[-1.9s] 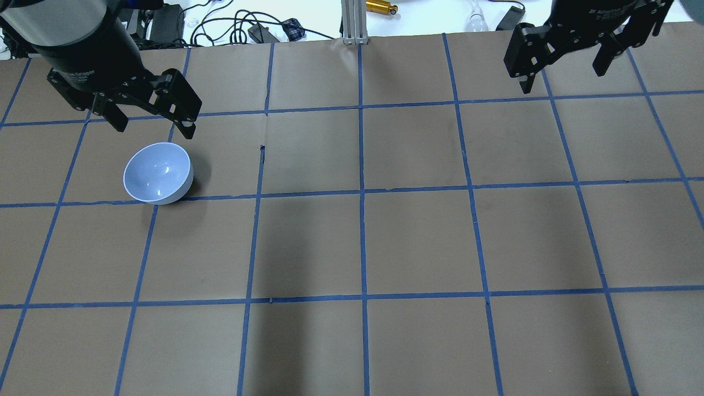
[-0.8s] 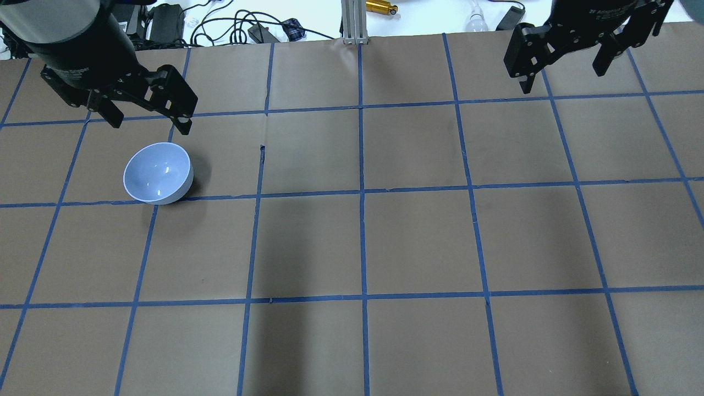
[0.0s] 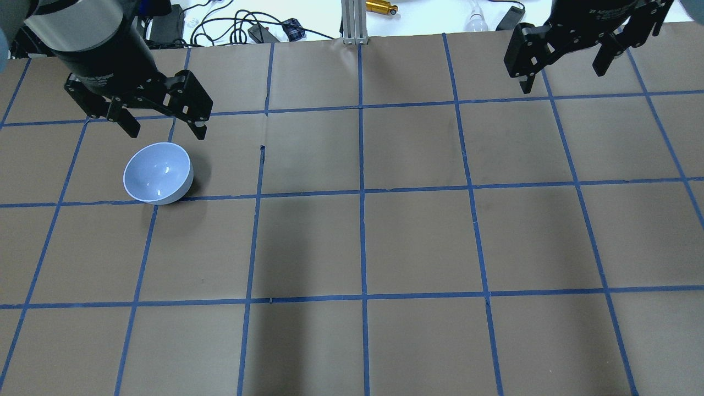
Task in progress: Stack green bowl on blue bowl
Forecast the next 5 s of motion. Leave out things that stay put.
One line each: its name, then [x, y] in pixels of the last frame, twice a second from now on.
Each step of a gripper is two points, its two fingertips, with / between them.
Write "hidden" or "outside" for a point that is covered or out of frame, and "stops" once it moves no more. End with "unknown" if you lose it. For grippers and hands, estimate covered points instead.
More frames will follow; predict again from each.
robot's left gripper: [152, 134]/[212, 132] [149, 144]/[209, 141] [127, 144]/[187, 140] [113, 143]/[174, 137] [64, 144]/[123, 138] outside/[50, 156] outside outside outside outside outside

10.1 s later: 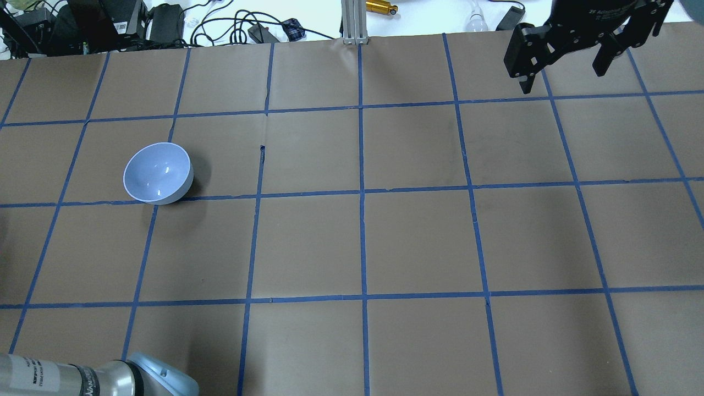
green bowl: hidden hidden [92, 119] [110, 121] [135, 133] [142, 147] [140, 159] [144, 172] [150, 182] [153, 175] [152, 174]
robot's left gripper: outside outside [45, 157]/[44, 159] [115, 156]/[114, 158] [144, 172]/[144, 174] [140, 183]/[140, 185] [135, 197]/[135, 199] [140, 200]/[140, 202] [142, 190]/[139, 213] [139, 182]/[136, 214] [121, 163]/[121, 195]

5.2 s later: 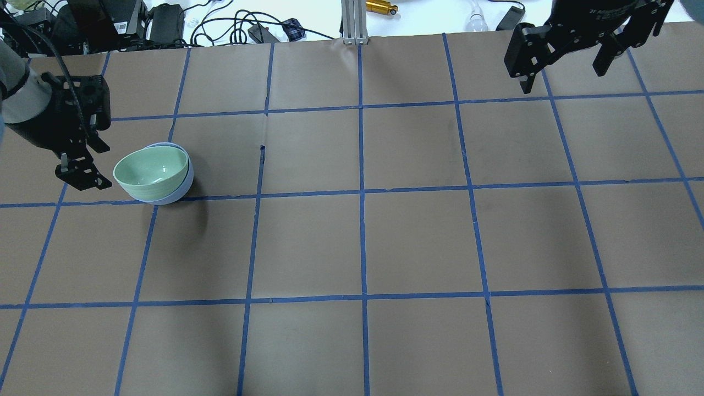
robot's left gripper: [104, 153]/[107, 186] [104, 136]/[127, 163] [106, 140]/[154, 152] [122, 148]/[179, 149] [146, 153]/[206, 150] [140, 140]/[201, 138] [136, 136]/[199, 134] [137, 144]/[199, 142] [140, 151]/[202, 148] [139, 149]/[201, 147] [133, 136]/[196, 133]

